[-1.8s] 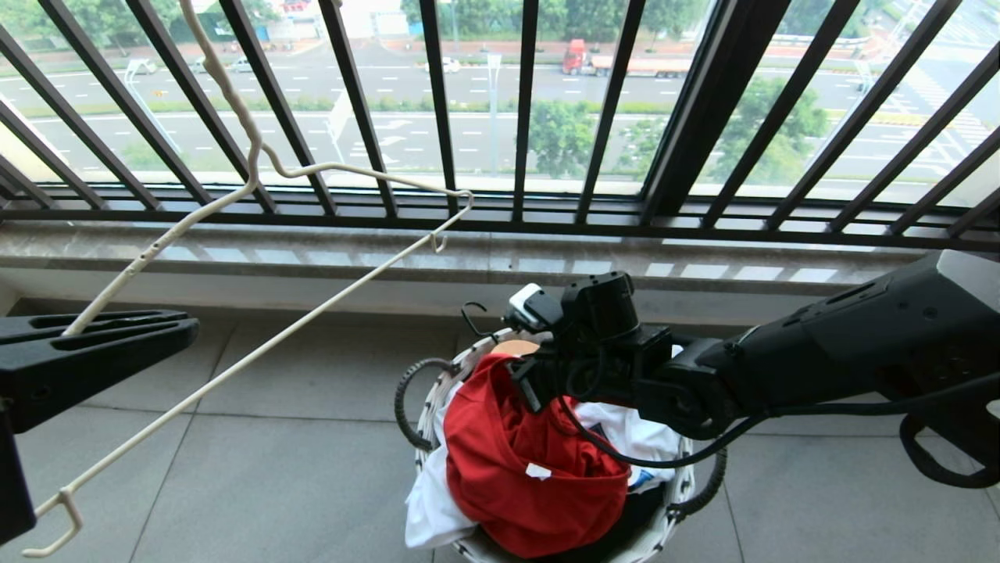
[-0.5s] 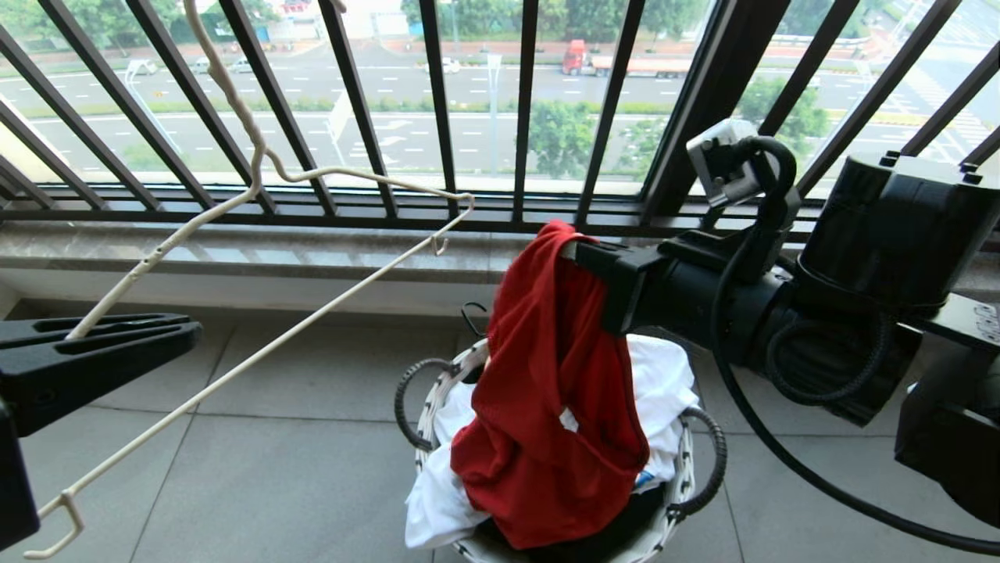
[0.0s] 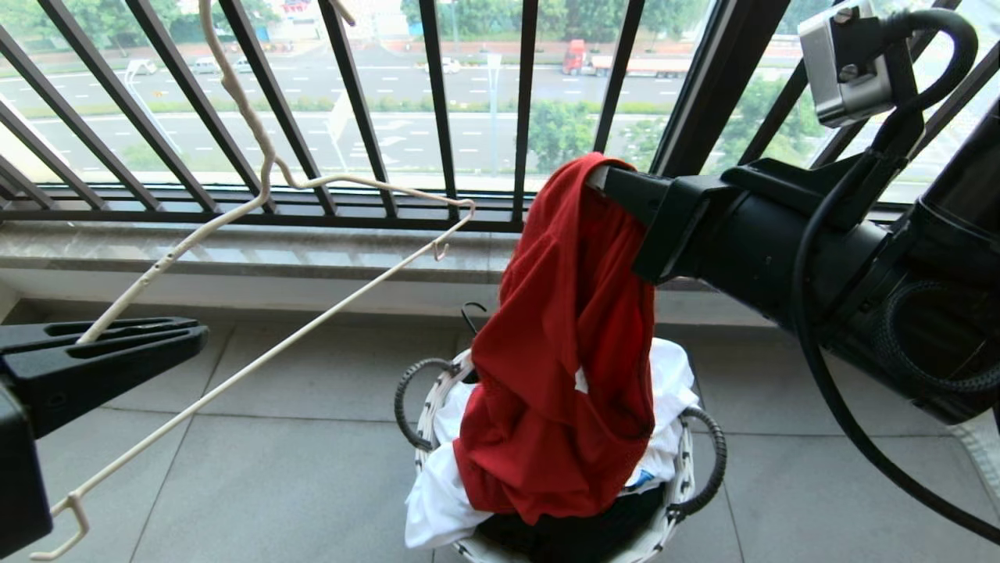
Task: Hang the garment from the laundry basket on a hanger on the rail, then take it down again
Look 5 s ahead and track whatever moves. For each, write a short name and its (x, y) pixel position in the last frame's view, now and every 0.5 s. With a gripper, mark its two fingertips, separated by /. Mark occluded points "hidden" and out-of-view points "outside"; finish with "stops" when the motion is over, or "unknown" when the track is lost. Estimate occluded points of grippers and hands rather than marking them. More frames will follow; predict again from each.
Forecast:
white wire hanger: (237, 289) (245, 294) (247, 294) (249, 296) (251, 300) (252, 300) (252, 300) (250, 291) (248, 276) (246, 261) (251, 264)
red shirt: (559, 349) (540, 406) (532, 422) (527, 433) (525, 437) (523, 439) (517, 440) stops
robot's left gripper: (192, 326)/(200, 332) (203, 331)/(212, 336) (205, 331)/(213, 337) (206, 332)/(214, 338) (209, 336)/(217, 342) (209, 337)/(217, 342) (210, 337)/(218, 343) (211, 339)/(220, 345) (218, 342)/(226, 348) (209, 294)/(218, 298) (213, 301)/(222, 306)
robot's right gripper: (587, 178)/(590, 178) (525, 275)/(528, 274) (461, 339)/(464, 337) (451, 364)/(454, 362) (470, 379)/(473, 378) (447, 398)/(480, 377) (417, 423)/(478, 378) (441, 407)/(489, 374) (458, 438)/(459, 437) (430, 474)/(431, 473) (390, 485)/(424, 444)

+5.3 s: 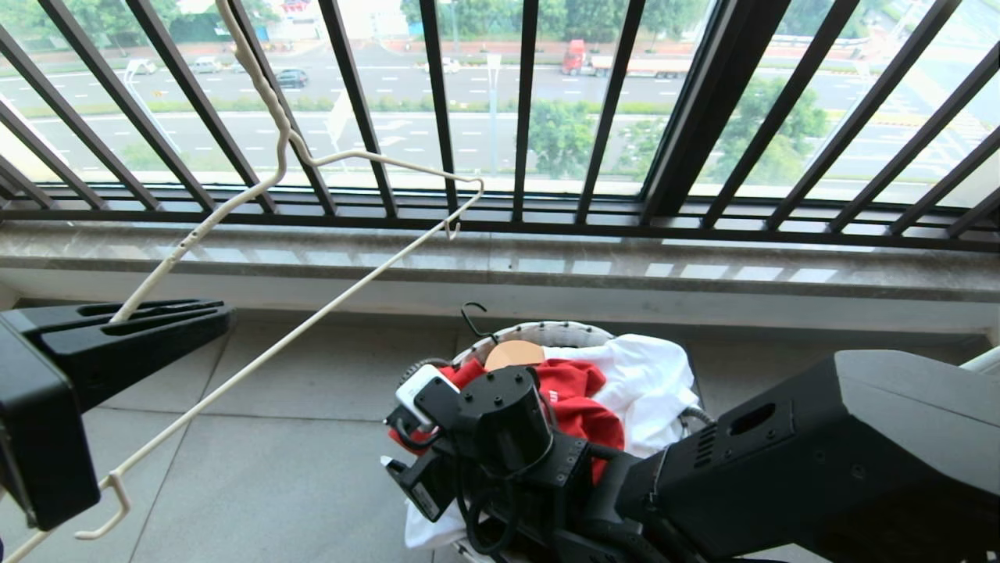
white wire hanger: (255, 267) (258, 271) (261, 275) (263, 277) (265, 278) (267, 280) (267, 280) (272, 285) (280, 292) (284, 296) (290, 305)
red shirt: (514, 441) (516, 441) (517, 441) (523, 440) (529, 438) stops
robot's left gripper: (219, 306)/(228, 311) (225, 311)/(234, 315) (227, 312)/(235, 317) (226, 312)/(234, 317) (234, 320)/(243, 325) (235, 318)/(243, 323) (233, 319)/(242, 324) (238, 322)/(247, 327) (251, 329)/(259, 334) (258, 335)/(267, 341) (260, 341)/(269, 346)
robot's right gripper: (383, 470)/(428, 420) (403, 445)/(433, 413) (434, 421)/(435, 420) (492, 367)/(493, 366) (578, 360)/(579, 359) (581, 402)/(582, 401) (548, 419)/(562, 406) (571, 438)/(609, 391) (551, 381)/(582, 353) (564, 366)/(565, 365) (557, 381)/(578, 360)

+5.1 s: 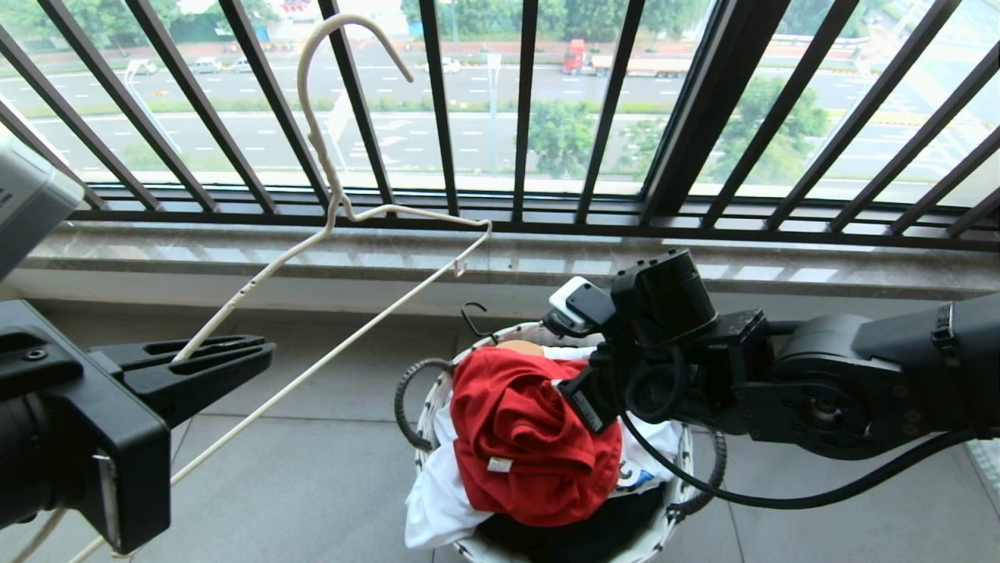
white wire hanger: (291, 306) (292, 308) (292, 308) (285, 301) (281, 296) (276, 293) (270, 291) (267, 290) (267, 291) (273, 296) (280, 303)
red shirt: (536, 436) (536, 436) (536, 436) (536, 436) (537, 432) (538, 420) (538, 416) (536, 418) stops
robot's left gripper: (262, 344)/(271, 349) (266, 345)/(274, 350) (266, 344)/(274, 350) (257, 338)/(266, 343) (252, 335)/(260, 340) (245, 332)/(253, 337) (238, 330)/(246, 335) (237, 330)/(245, 336) (237, 331)/(246, 336) (236, 330)/(245, 335) (246, 339)/(255, 345)
robot's right gripper: (557, 390)/(583, 364) (567, 421)/(609, 372) (578, 395)/(628, 344) (563, 407)/(612, 353) (585, 386)/(592, 377) (591, 328)/(592, 327) (585, 289)/(587, 288) (553, 319)/(554, 318) (519, 314)/(520, 313) (503, 337)/(504, 336) (543, 358)/(544, 357)

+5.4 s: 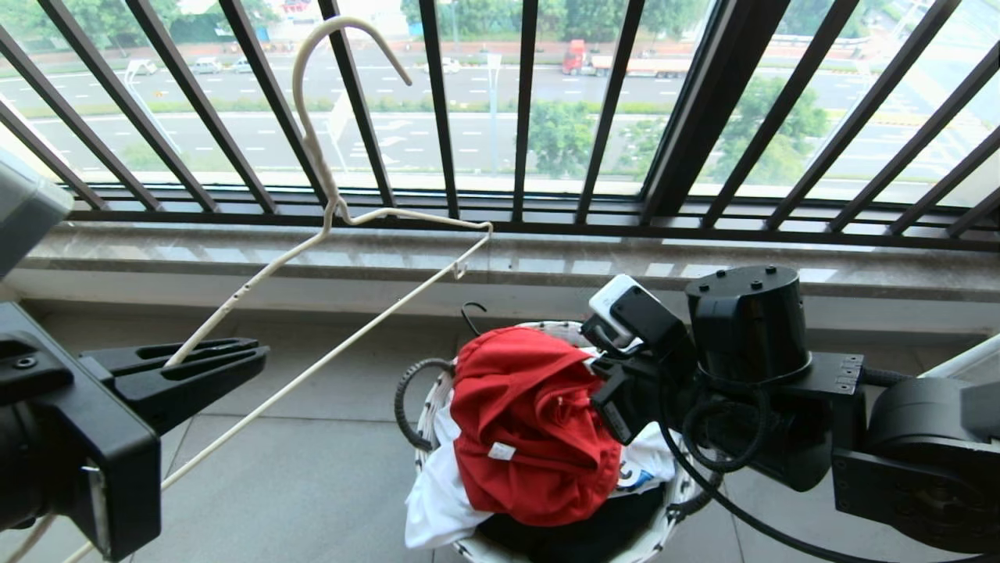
robot's left gripper: (257, 347)/(265, 353) (254, 344)/(262, 350) (248, 341)/(256, 347) (243, 339)/(252, 345) (241, 337)/(249, 343) (244, 340)/(252, 345) (245, 341)/(253, 347) (241, 339)/(249, 344) (238, 339)/(246, 345) (241, 342)/(249, 348) (246, 345)/(254, 350)
robot's right gripper: (588, 367)/(589, 366) (598, 390)/(599, 389) (582, 390)/(583, 388) (563, 396)/(575, 380) (545, 406)/(580, 361) (540, 386)/(541, 385) (503, 423)/(526, 387) (481, 434)/(519, 376) (481, 422)/(525, 359) (490, 412)/(530, 343) (507, 420)/(536, 342)

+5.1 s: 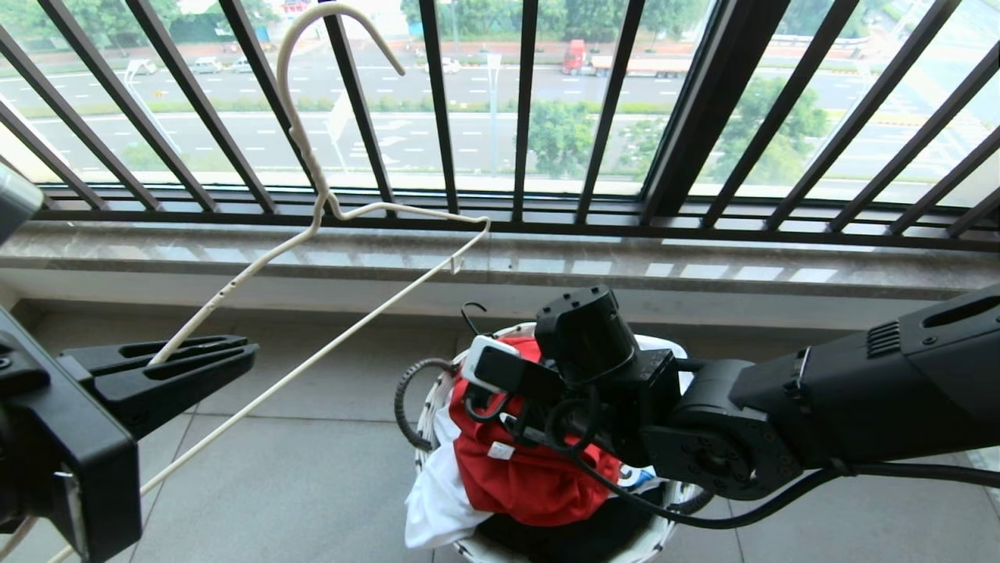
red shirt: (534, 432) (534, 433) (534, 434) (534, 432) (534, 429) (534, 431) (534, 432) (534, 431) (534, 428) (537, 418) (539, 407)
robot's left gripper: (246, 345)/(254, 350) (244, 344)/(253, 349) (240, 341)/(249, 347) (240, 341)/(248, 347) (240, 341)/(248, 347) (234, 338)/(243, 344) (231, 336)/(239, 342) (231, 337)/(239, 343) (230, 337)/(238, 342) (226, 328)/(234, 333) (249, 343)/(256, 349)
robot's right gripper: (505, 420)/(533, 341) (498, 423)/(524, 347) (485, 396)/(514, 324) (484, 366)/(518, 295) (500, 358)/(535, 288) (505, 371)/(538, 301) (505, 377)/(536, 308) (515, 355)/(526, 328) (522, 333)/(522, 332) (531, 292)/(532, 290) (535, 257)/(536, 256)

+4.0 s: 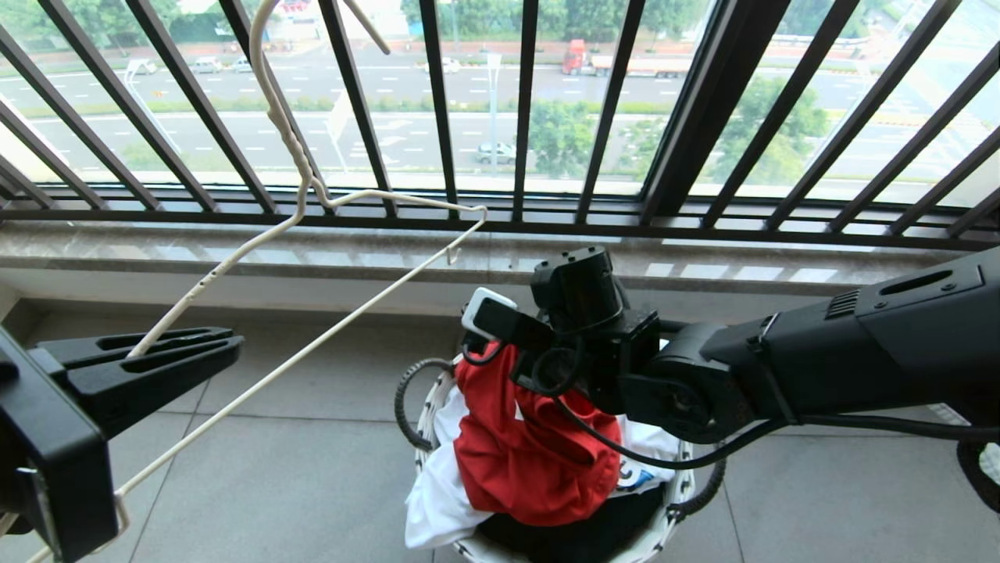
white wire hanger: (264, 297) (274, 299) (284, 302) (293, 304) (296, 305) (276, 293) (269, 299) (267, 296) (275, 309) (280, 298) (283, 296)
red shirt: (534, 428) (537, 418) (539, 407) (541, 399) (541, 398) (539, 397) (536, 405) (535, 414) (536, 420) (535, 431) (530, 439)
robot's left gripper: (230, 337)/(238, 342) (226, 328)/(234, 333) (249, 343)/(256, 349) (266, 348)/(273, 354) (266, 346)/(274, 352) (256, 329)/(264, 334) (245, 330)/(254, 335) (242, 322)/(250, 327) (247, 335)/(255, 340) (251, 315)/(260, 320) (252, 320)/(260, 325)
robot's right gripper: (522, 333)/(522, 332) (531, 292)/(532, 290) (535, 257)/(536, 256) (576, 253)/(577, 252) (572, 255)/(574, 254) (556, 246)/(557, 245) (552, 265)/(554, 264) (550, 274)/(552, 274) stops

